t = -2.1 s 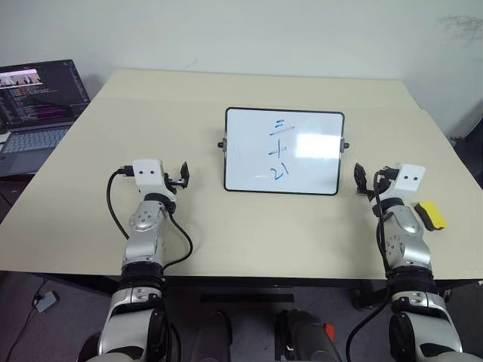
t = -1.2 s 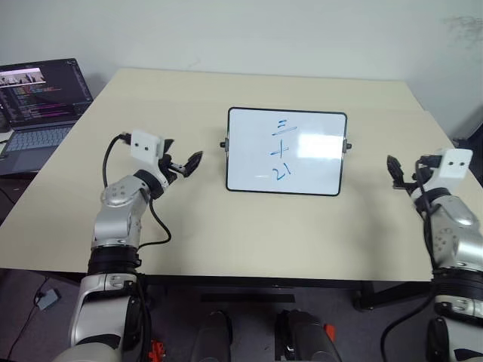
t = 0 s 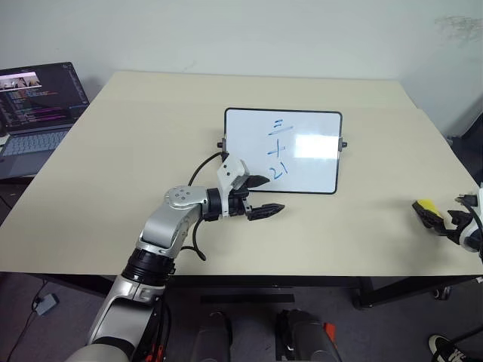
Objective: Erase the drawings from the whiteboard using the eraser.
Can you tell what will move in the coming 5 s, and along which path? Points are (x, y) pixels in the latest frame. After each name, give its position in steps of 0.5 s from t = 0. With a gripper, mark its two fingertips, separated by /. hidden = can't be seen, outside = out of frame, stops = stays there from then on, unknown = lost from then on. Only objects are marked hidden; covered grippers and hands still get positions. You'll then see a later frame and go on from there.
yellow and black eraser: (430, 216) (429, 211) (428, 204) (384, 137) (319, 111) (291, 112) (292, 113) (294, 115) (283, 121) (267, 128) (265, 129)
left gripper: (270, 180)/(285, 206) (269, 182)/(283, 207) (266, 183)/(281, 209) (239, 173)/(258, 195) (214, 162)/(237, 181) (205, 154)/(228, 172) (214, 147)/(235, 169) (222, 140)/(242, 166) stops
right gripper: (417, 209)/(447, 204) (419, 207)/(441, 204) (421, 205)/(436, 201) (379, 140)/(395, 135) (314, 116)/(330, 106) (286, 118)/(300, 105) (288, 119)/(301, 107) (290, 121)/(302, 110) (279, 127)/(290, 115) (264, 134)/(274, 122) (262, 135)/(272, 123)

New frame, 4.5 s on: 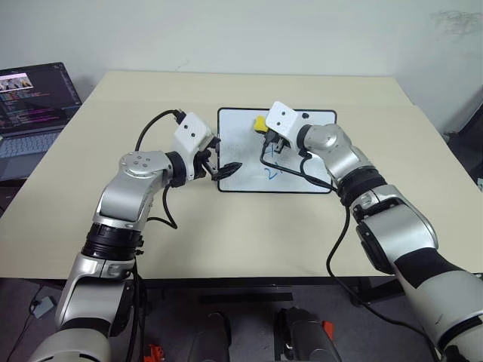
yellow and black eraser: (267, 128) (265, 129) (264, 130) (279, 127) (291, 125) (258, 137) (277, 137) (296, 137) (315, 139) (331, 141) (336, 140)
left gripper: (220, 140)/(242, 164) (222, 140)/(243, 164) (223, 141)/(244, 164) (224, 144)/(244, 167) (225, 145)/(246, 168) (227, 146)/(247, 169) (225, 146)/(244, 170) (222, 146)/(242, 171) (213, 150)/(232, 176) stops
right gripper: (264, 134)/(274, 122) (262, 135)/(272, 123) (261, 136)/(271, 124) (276, 133)/(286, 121) (288, 131)/(298, 119) (255, 143)/(264, 130) (275, 144)/(284, 131) (294, 144)/(303, 131) (313, 145)/(323, 132) (329, 148)/(338, 134) (334, 146)/(343, 131)

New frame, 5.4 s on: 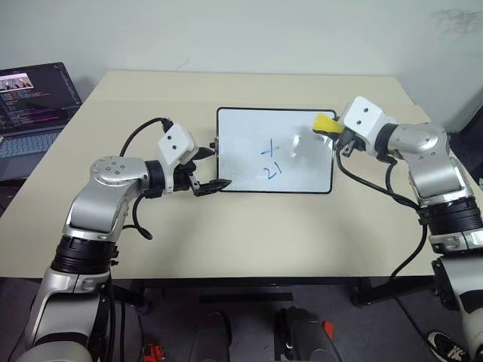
yellow and black eraser: (328, 127) (321, 128) (310, 131) (298, 144) (288, 153) (268, 144) (297, 147) (275, 140) (264, 137) (271, 145) (277, 153)
left gripper: (215, 153)/(232, 181) (216, 153)/(232, 181) (217, 154)/(233, 182) (221, 161)/(236, 189) (224, 166)/(238, 194) stops
right gripper: (326, 134)/(337, 120) (319, 134)/(329, 119) (307, 137)/(316, 122) (295, 150)/(304, 136) (285, 160)/(293, 146) (266, 151)/(273, 137) (296, 154)/(302, 140) (273, 146)/(280, 133) (262, 144)/(269, 131) (269, 152)/(275, 138) (276, 160)/(281, 146)

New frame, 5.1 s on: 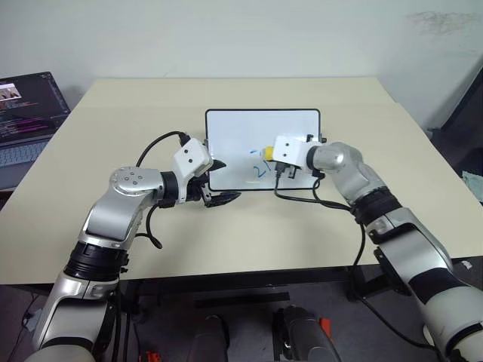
yellow and black eraser: (278, 155) (259, 151) (275, 149) (309, 148) (331, 150) (333, 151) (335, 153) (333, 152) (324, 147) (313, 139) (311, 139)
right gripper: (277, 161)/(282, 148) (257, 158)/(263, 144) (274, 156)/(279, 142) (307, 155)/(313, 141) (329, 157)/(335, 143) (331, 158)/(338, 144) (334, 159)/(340, 145) (331, 158)/(337, 144) (322, 153)/(329, 139) (311, 146)/(318, 130) (308, 145)/(315, 130)

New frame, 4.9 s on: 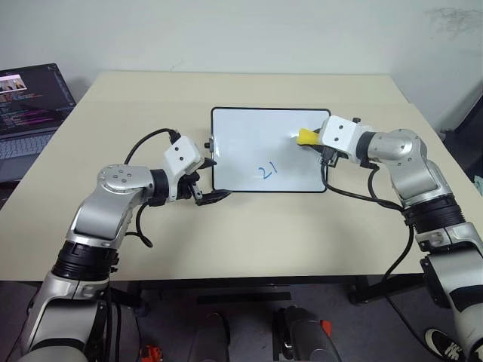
yellow and black eraser: (312, 139) (306, 138) (295, 151) (280, 166) (274, 167) (298, 171) (292, 172) (281, 170) (309, 171) (260, 170) (261, 173)
left gripper: (217, 164)/(232, 192) (218, 164)/(232, 192) (217, 170)/(231, 198) (217, 176)/(230, 204) (218, 175)/(232, 202) (219, 175)/(232, 202) (219, 175)/(233, 202) (220, 174)/(234, 202) (218, 176)/(232, 203) stops
right gripper: (309, 146)/(316, 130) (304, 145)/(310, 130) (293, 158)/(299, 143) (279, 173)/(284, 159) (274, 173)/(278, 160) (297, 178)/(302, 164) (292, 178)/(296, 165) (281, 176)/(285, 163) (308, 178)/(312, 164) (260, 176)/(264, 163) (260, 180)/(265, 167)

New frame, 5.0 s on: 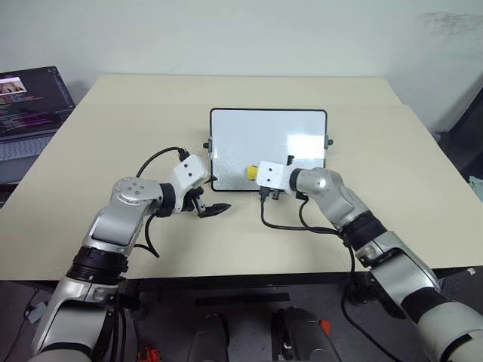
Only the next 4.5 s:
yellow and black eraser: (261, 173) (292, 178) (314, 168) (336, 158) (344, 157) (351, 156) (351, 155) (352, 155) (392, 172) (406, 191)
left gripper: (218, 179)/(231, 205) (218, 175)/(232, 201) (212, 169)/(226, 196) (205, 162)/(220, 190) (203, 160)/(217, 188) (202, 158)/(217, 187) (203, 157)/(217, 186) (204, 156)/(218, 184) (216, 158)/(230, 187) (230, 163)/(242, 193)
right gripper: (260, 180)/(265, 167) (291, 185)/(296, 171) (313, 175)/(318, 161) (335, 164)/(340, 150) (343, 164)/(349, 149) (350, 163)/(356, 149) (351, 162)/(357, 148) (351, 162)/(357, 147) (388, 176)/(400, 168) (399, 194)/(414, 188)

